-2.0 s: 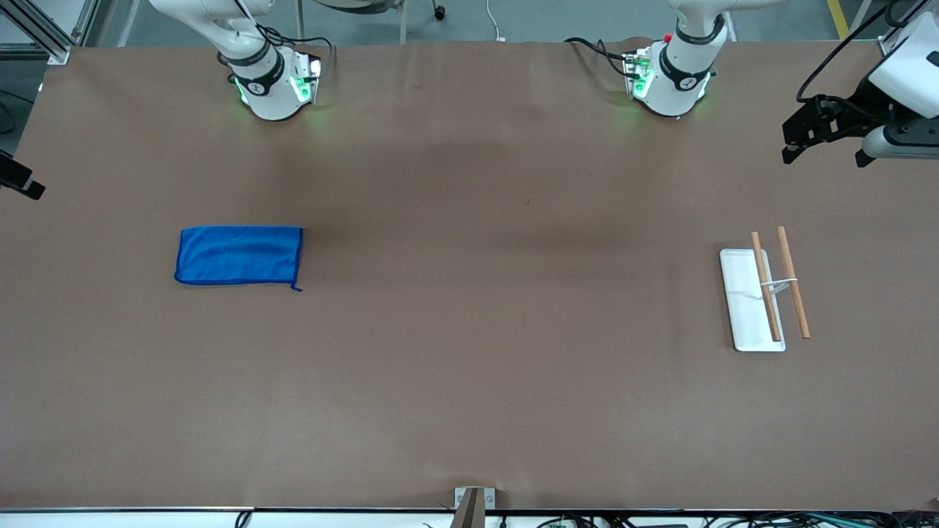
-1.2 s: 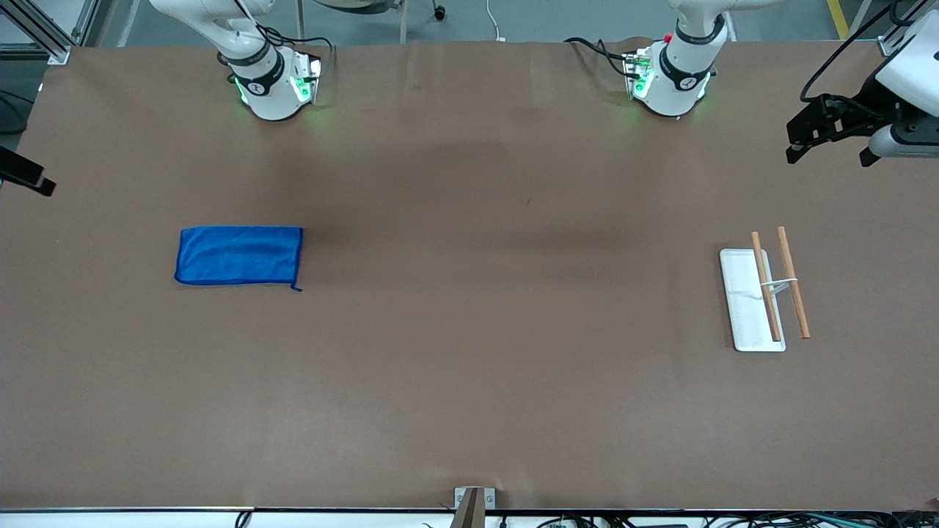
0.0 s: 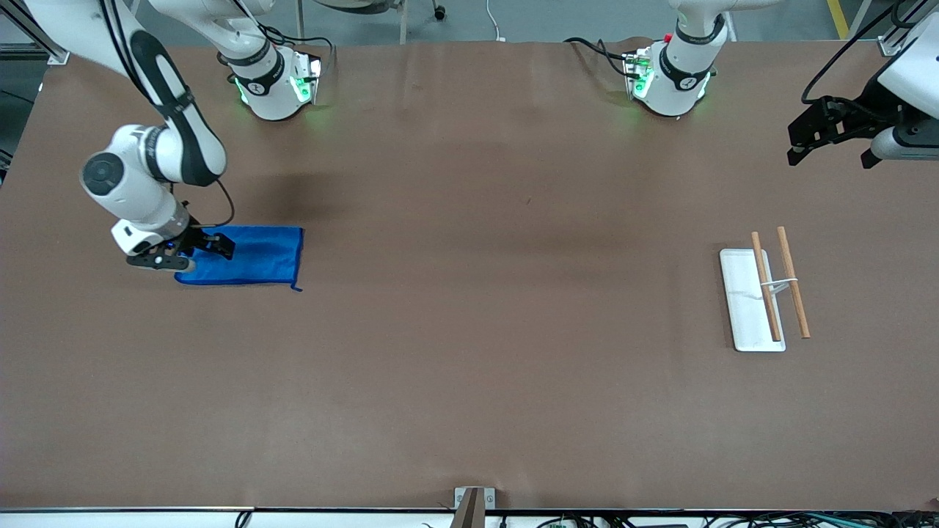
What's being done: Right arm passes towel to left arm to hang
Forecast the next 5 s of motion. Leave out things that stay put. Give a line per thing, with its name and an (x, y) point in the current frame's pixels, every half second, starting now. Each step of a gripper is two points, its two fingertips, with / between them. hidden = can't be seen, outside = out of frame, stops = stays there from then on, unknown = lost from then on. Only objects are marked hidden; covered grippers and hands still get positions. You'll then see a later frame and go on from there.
blue towel: (239, 255) (240, 256) (243, 258) (249, 258) (265, 269) (359, 272) (443, 254) (481, 228) (493, 221) stops
robot's left gripper: (793, 161)/(860, 164) (794, 168)/(862, 172) (795, 168)/(862, 172) (793, 168)/(861, 172) (794, 168)/(862, 172) (736, 183)/(788, 196) (661, 230)/(675, 251) (614, 234)/(606, 252) (576, 230)/(556, 251) (550, 228)/(528, 246) (533, 223)/(518, 237)
robot's right gripper: (191, 253)/(227, 256) (208, 257)/(235, 259) (222, 260)/(224, 260) (216, 253)/(217, 253) (244, 261)/(246, 262) (355, 265)/(356, 265) (439, 241)/(440, 241) (476, 218)/(477, 218) (490, 213)/(490, 213) stops

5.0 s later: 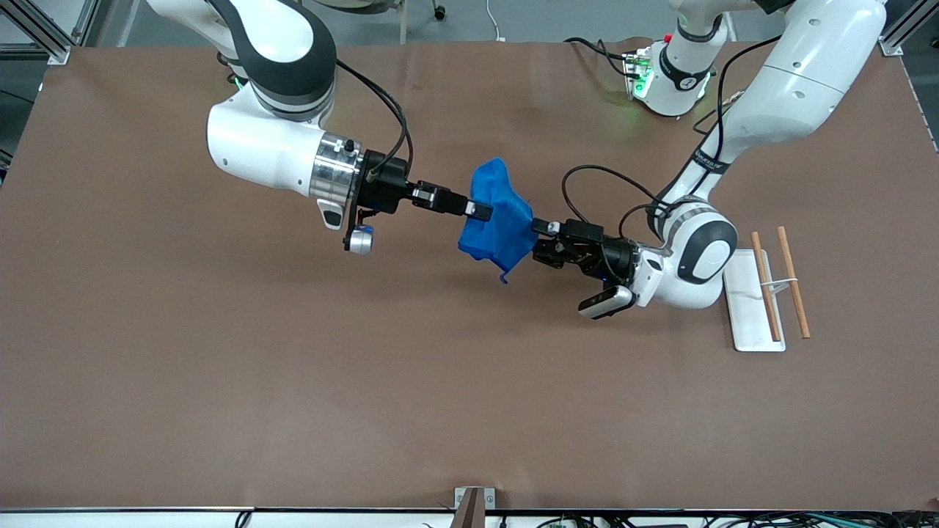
blue towel: (497, 220) (501, 224) (510, 237) (549, 275) (600, 282) (686, 295) (738, 289) (770, 285) (790, 281) (804, 277) (800, 278)
robot's left gripper: (533, 223)/(518, 237) (526, 231)/(524, 233) (539, 242)/(538, 243) (567, 259)/(567, 259) (620, 270)/(620, 270) (694, 283)/(695, 283) (768, 283)/(769, 283) (800, 274)/(801, 274) (831, 269)/(832, 268) (853, 263)/(854, 263) (854, 262)/(856, 261)
robot's right gripper: (490, 213)/(490, 213) (490, 213)/(490, 213) (483, 215)/(489, 217) (413, 248)/(433, 250) (265, 267)/(303, 270) (105, 242)/(150, 257) (12, 181)/(64, 197) outside/(35, 200) outside/(43, 201) outside/(45, 199) outside/(41, 194)

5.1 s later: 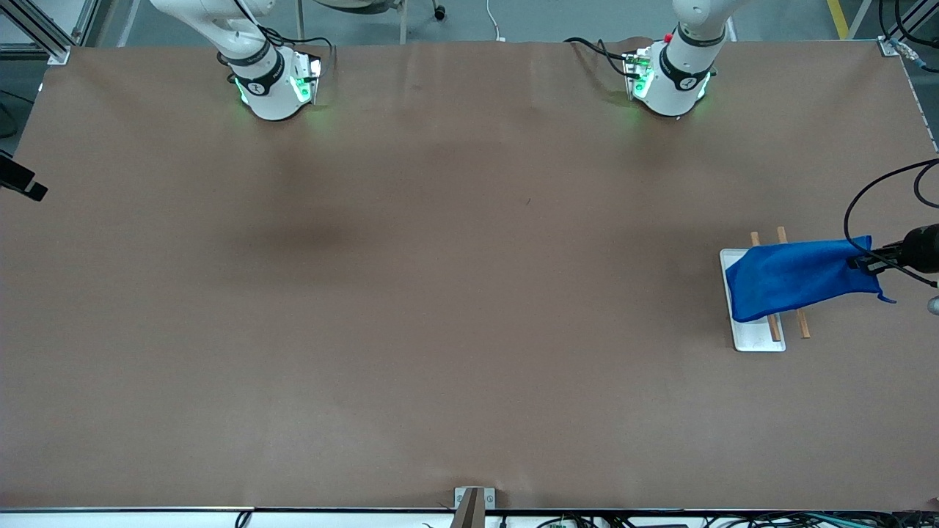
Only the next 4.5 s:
blue towel: (800, 279) (769, 279) stops
robot's left gripper: (851, 263)/(854, 262) (848, 269)/(873, 260) (887, 276)/(934, 268) (903, 275)/outside (886, 233)/outside (866, 202)/outside (837, 185)/(909, 189) (806, 167)/(877, 172) (795, 149)/(861, 155) (789, 146)/(854, 150)

